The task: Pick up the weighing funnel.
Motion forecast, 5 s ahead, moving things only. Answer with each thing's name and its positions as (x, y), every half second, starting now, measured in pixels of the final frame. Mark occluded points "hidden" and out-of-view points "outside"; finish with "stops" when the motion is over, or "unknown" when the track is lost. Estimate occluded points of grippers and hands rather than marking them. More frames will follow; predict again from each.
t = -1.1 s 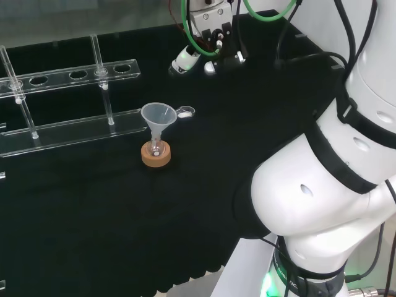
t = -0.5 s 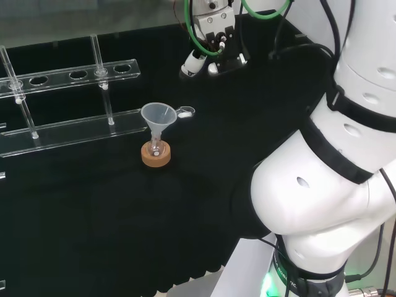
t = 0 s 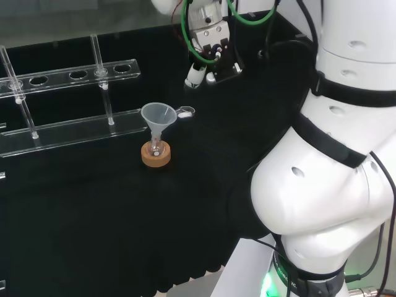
clear glass weighing funnel: (182, 113) (182, 113) (182, 113) (182, 113) (182, 113) (182, 113) (181, 113) (181, 113) (181, 113) (182, 110) (185, 102)
robot's hand: (197, 74) (190, 92) (187, 104) (188, 105) (185, 108) (185, 108) (186, 111) (186, 111) (187, 112) (188, 111) (189, 105)

